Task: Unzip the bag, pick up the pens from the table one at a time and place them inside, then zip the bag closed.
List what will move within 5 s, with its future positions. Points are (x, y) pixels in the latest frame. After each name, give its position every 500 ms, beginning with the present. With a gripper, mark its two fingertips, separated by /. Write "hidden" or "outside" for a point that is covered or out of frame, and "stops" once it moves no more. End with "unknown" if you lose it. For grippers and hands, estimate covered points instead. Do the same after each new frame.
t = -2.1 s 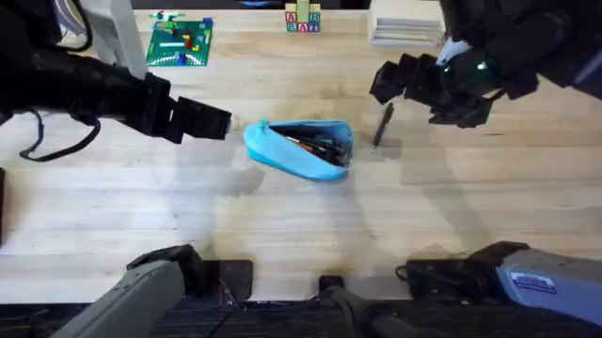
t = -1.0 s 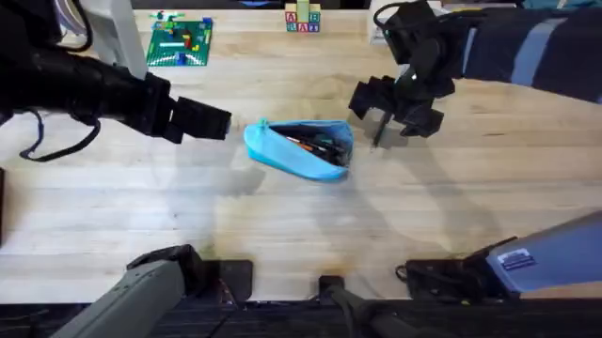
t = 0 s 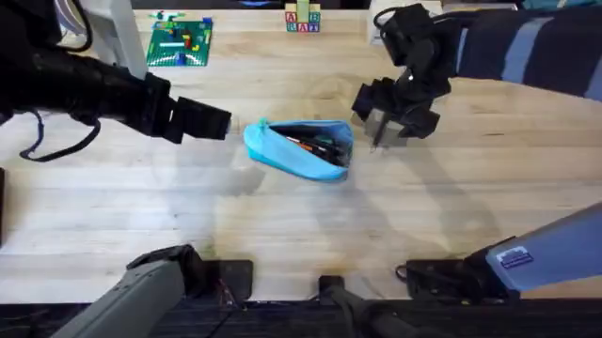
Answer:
black pen: (383, 125) (384, 124) (385, 125) (400, 95) (415, 73) (380, 68) (349, 68) (336, 87) (323, 106) (315, 117) (309, 125)
robot's right gripper: (369, 117)/(401, 131) (386, 123)/(386, 123) (387, 125)/(387, 125) (402, 90)/(402, 90) (415, 71)/(415, 71) (375, 55)/(375, 55) (349, 66)/(349, 66) (334, 93)/(334, 92) (322, 109)/(322, 108) (313, 122)/(313, 122) (307, 127)/(307, 127)

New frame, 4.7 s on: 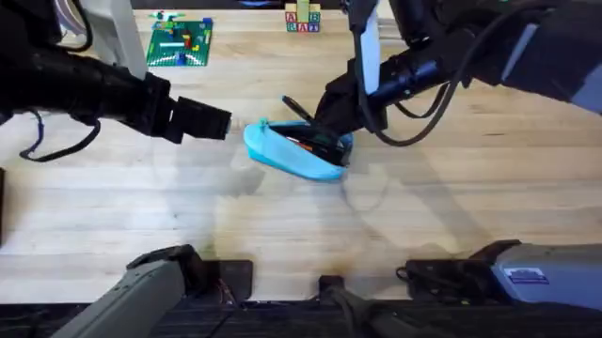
black pen: (312, 121) (308, 128) (309, 130) (311, 132) (310, 135) stops
robot's left gripper: (185, 107)/(227, 121) (186, 107)/(227, 122) (186, 107)/(227, 122) (186, 107)/(227, 122) (186, 107)/(227, 122) (186, 107)/(227, 122) (185, 107)/(227, 121) (183, 95)/(225, 112) (188, 87)/(228, 108) (186, 83)/(228, 104) (192, 76)/(230, 106)
robot's right gripper: (311, 122)/(311, 122) (307, 130)/(307, 129) (307, 133)/(307, 132) (311, 134)/(311, 134) (311, 153)/(311, 117) (310, 154)/(312, 115) (312, 138)/(326, 101) (330, 102)/(365, 70) (364, 81)/(413, 54) (367, 84)/(416, 58) (368, 90)/(417, 64)

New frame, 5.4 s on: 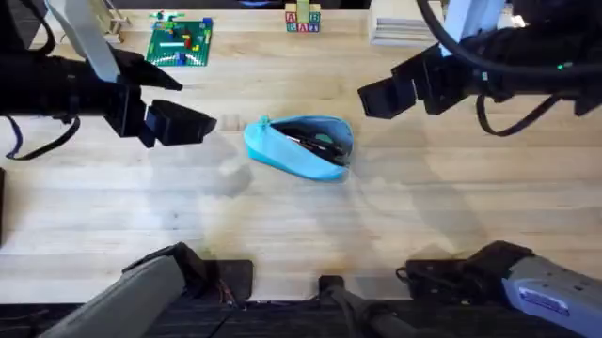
robot's left gripper: (182, 87)/(215, 115) (189, 104)/(208, 135) (186, 91)/(204, 128) (185, 87)/(202, 128) (192, 95)/(205, 134) stops
robot's right gripper: (368, 90)/(417, 64) (368, 90)/(417, 64) (368, 88)/(419, 72) (369, 89)/(419, 75) (363, 107)/(414, 89) (326, 94)/(379, 73) (283, 95)/(338, 83) (265, 101)/(321, 94) (240, 111)/(294, 102) (230, 114)/(283, 104) (237, 115)/(288, 106)

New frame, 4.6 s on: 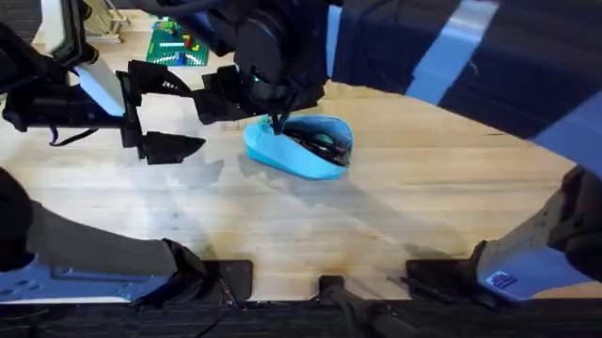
robot's right gripper: (232, 111)/(285, 102) (238, 117)/(287, 108) (240, 122)/(288, 112) (240, 125)/(286, 115) (238, 127)/(283, 117) (249, 124)/(271, 120) (250, 124)/(269, 119) (253, 123)/(270, 118) (261, 118)/(267, 116) (264, 118)/(266, 117) (264, 107)/(264, 107)

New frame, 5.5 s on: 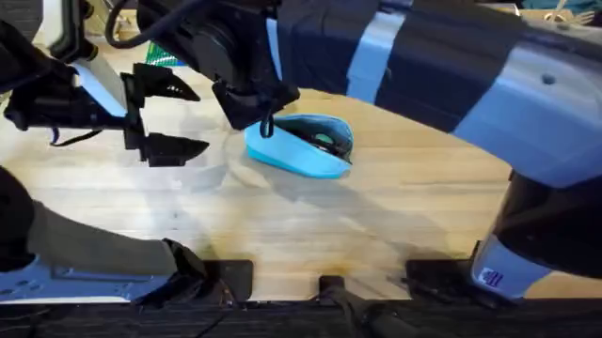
robot's left gripper: (200, 99)/(210, 139) (235, 102)/(237, 144) (249, 98)/(251, 137) (259, 101)/(260, 139) (259, 101)/(260, 139) (259, 120)/(259, 120) stops
robot's right gripper: (265, 106)/(265, 106) (267, 107)/(267, 107) (267, 107)/(267, 107) (267, 107)/(267, 107) (267, 107)/(267, 107) (267, 107)/(267, 107) (285, 106)/(285, 106) (322, 100)/(322, 99) (351, 91)/(351, 91) (354, 90)/(354, 90) (355, 88)/(355, 88)

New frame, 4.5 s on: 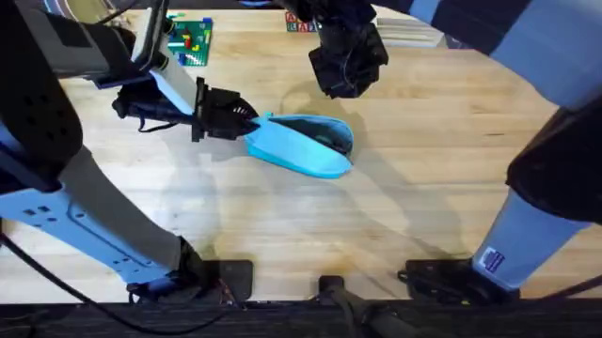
robot's right gripper: (354, 90)/(354, 90) (355, 88)/(355, 88) (373, 57)/(374, 56) (356, 57)/(429, 43) (315, 68)/(380, 62) (292, 55)/(357, 52) (263, 78)/(320, 71) (247, 84)/(301, 76) (247, 89)/(298, 85) (250, 96)/(299, 92) (253, 99)/(301, 95)

